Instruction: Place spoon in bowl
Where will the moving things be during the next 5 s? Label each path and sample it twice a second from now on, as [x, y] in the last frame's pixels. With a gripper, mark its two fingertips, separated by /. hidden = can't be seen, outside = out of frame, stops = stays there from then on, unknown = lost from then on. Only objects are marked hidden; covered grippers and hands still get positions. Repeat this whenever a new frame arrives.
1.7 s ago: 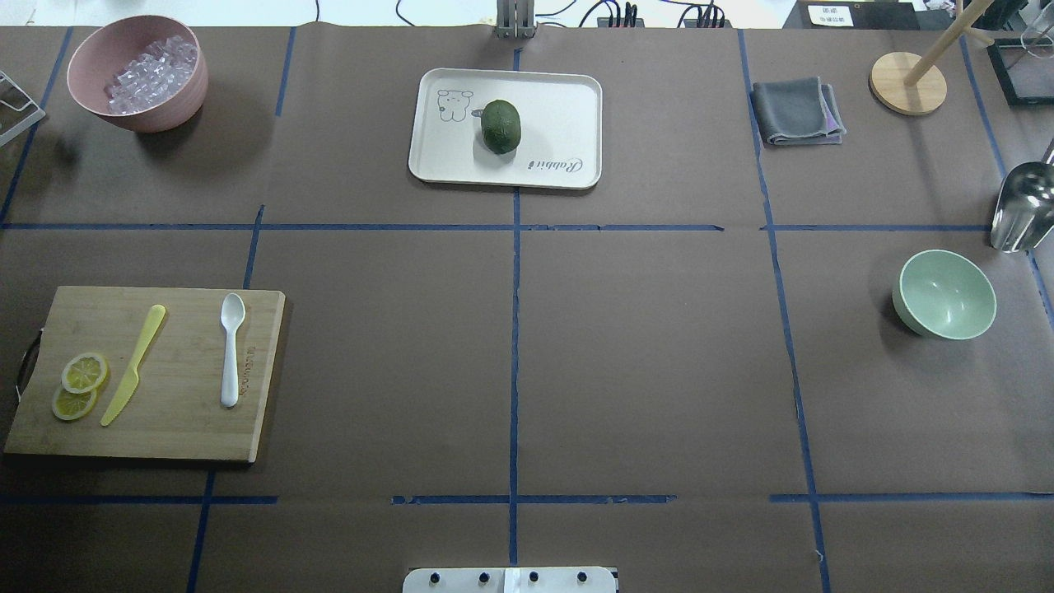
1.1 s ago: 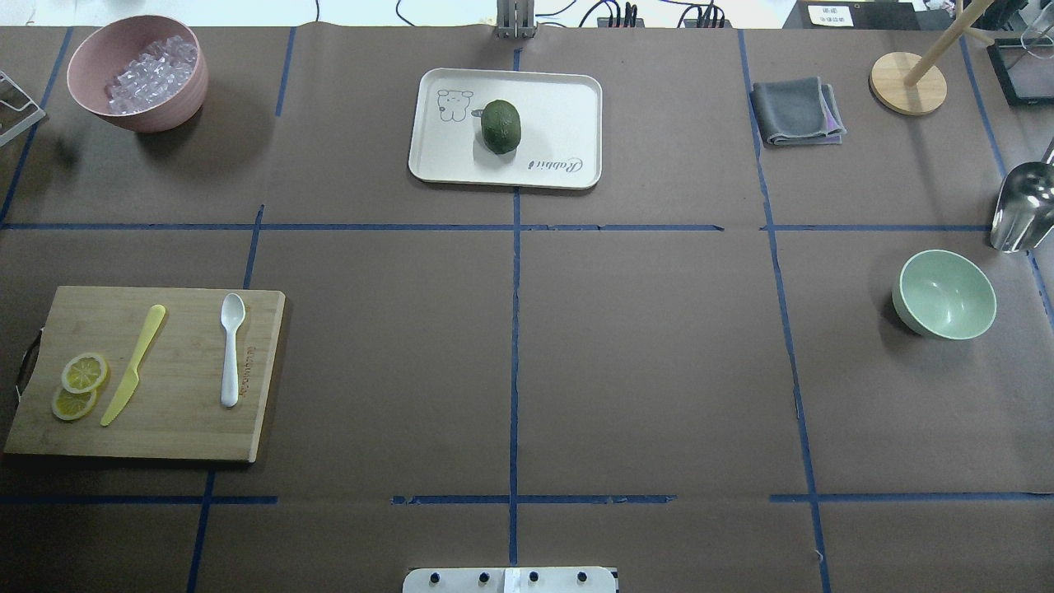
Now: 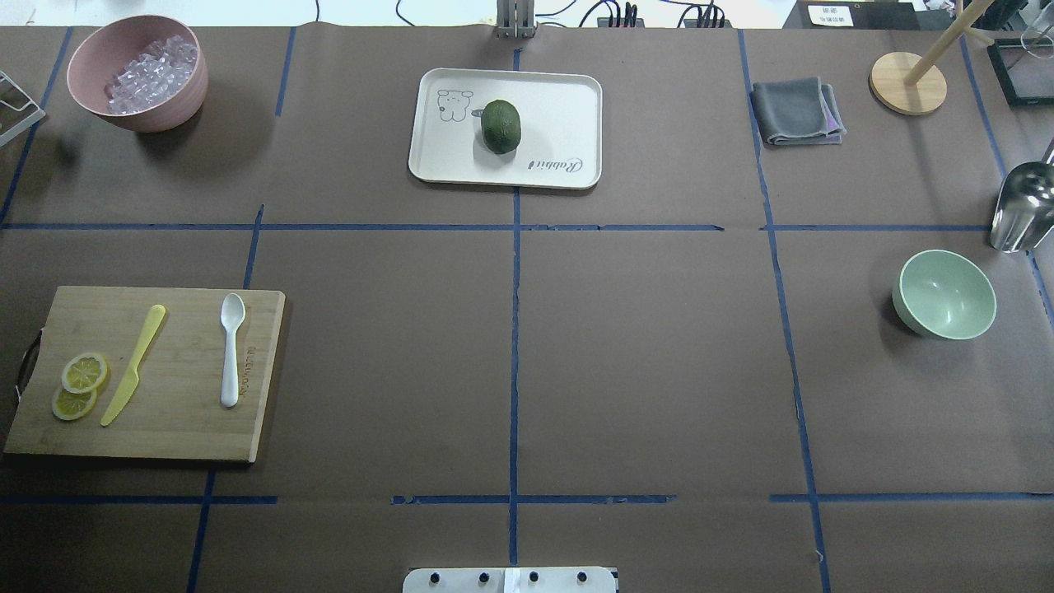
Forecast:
light green bowl: [945, 295] [945, 295] [945, 295] [945, 295] [945, 295] [945, 295] [945, 295] [945, 295] [945, 297] [900, 258] [789, 206]
robot's right gripper: outside outside outside outside outside [1008, 261]/outside [958, 281]/[1012, 283] [947, 287]/[993, 291] [969, 299]/[976, 300] [948, 274]/[950, 275] [821, 221]/[824, 221]

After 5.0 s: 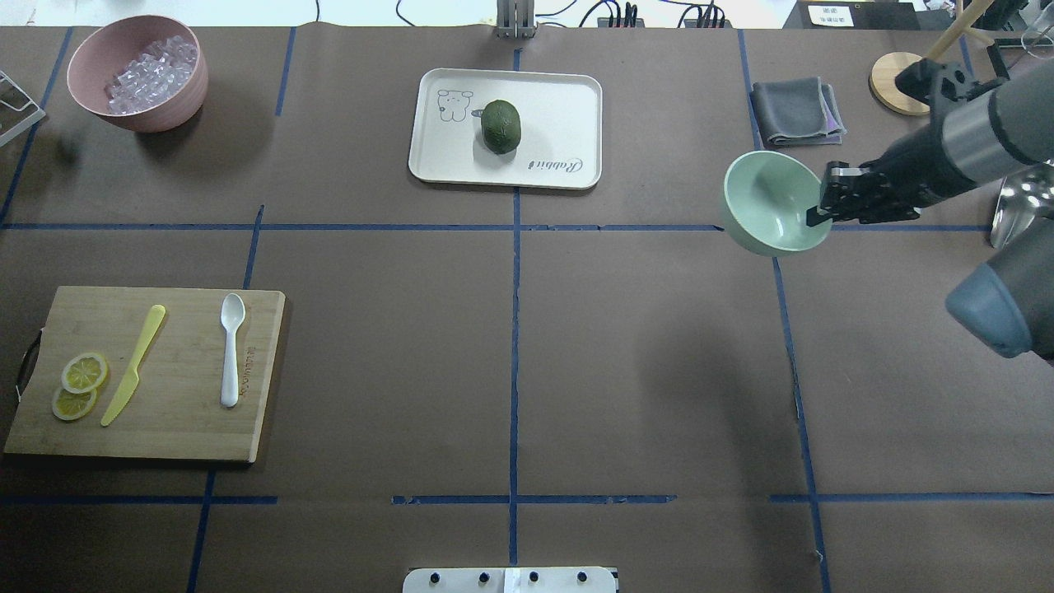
light green bowl: [776, 203] [592, 268] [496, 304] [493, 312] [499, 316] [504, 315] stops
robot's left gripper: outside outside outside outside outside outside outside outside outside [47, 271]/[119, 264] [149, 324]/[216, 314]
robot's right gripper: [807, 220]/[810, 221] [620, 282]/[623, 283] [537, 322]/[540, 322] [536, 328]/[539, 329] [543, 328]/[546, 329] [549, 327]/[552, 328] [536, 323]/[561, 331] [536, 299]/[598, 317] [614, 239]/[683, 248] [761, 183]/[830, 182] [912, 169]/[977, 161]

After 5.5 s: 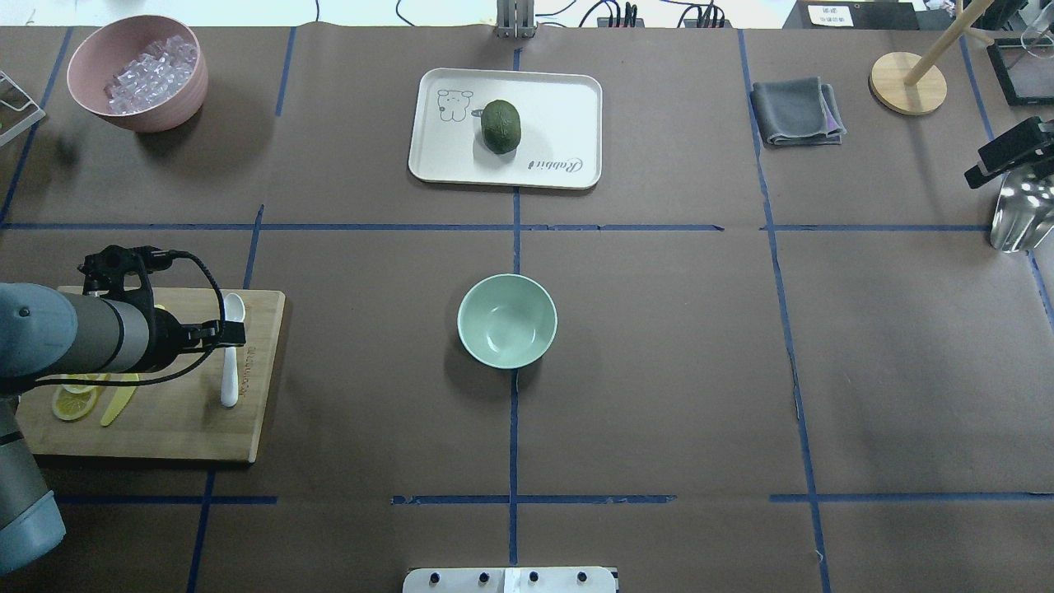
white plastic spoon: [231, 346] [231, 346] [231, 346] [231, 346] [231, 347] [231, 351] [288, 344] [415, 332] [494, 338] [508, 343] [510, 343]
robot's left gripper: [178, 348]/[240, 339] [183, 352]/[243, 344] [198, 352]/[254, 344] [209, 351]/[257, 345] [225, 350]/[242, 348] [228, 354]/[239, 352] [276, 350]/[288, 348] [419, 334]/[431, 331] [492, 331]/[503, 328] [499, 337]/[511, 334] [474, 341]/[533, 327]
robot's right gripper: [972, 181]/[1034, 172] [979, 184]/[1042, 175] [987, 187]/[1050, 179] [989, 186]/[1052, 178] [989, 185]/[1052, 178] [989, 185]/[1052, 178] [992, 185]/outside [1008, 190]/outside stops

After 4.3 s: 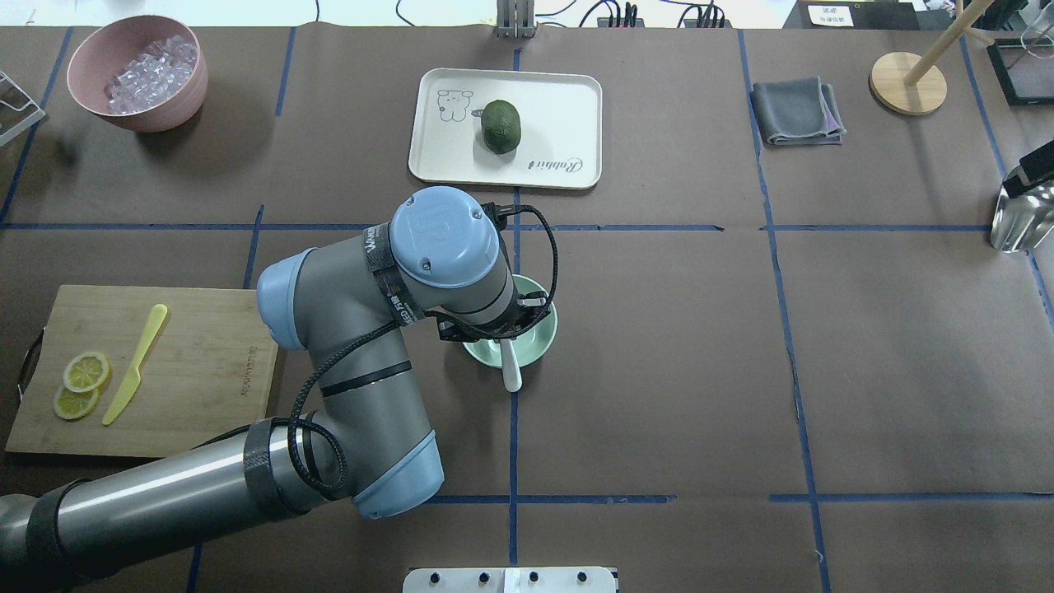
robot's left gripper: [499, 336]/[510, 333] [486, 341]/[526, 331] [415, 326]/[485, 315] [241, 275]/[317, 279] [52, 216]/[129, 228] outside outside outside outside outside outside
robot's right gripper: [1011, 190]/outside [1012, 190]/outside [1044, 205]/outside outside outside outside outside stops

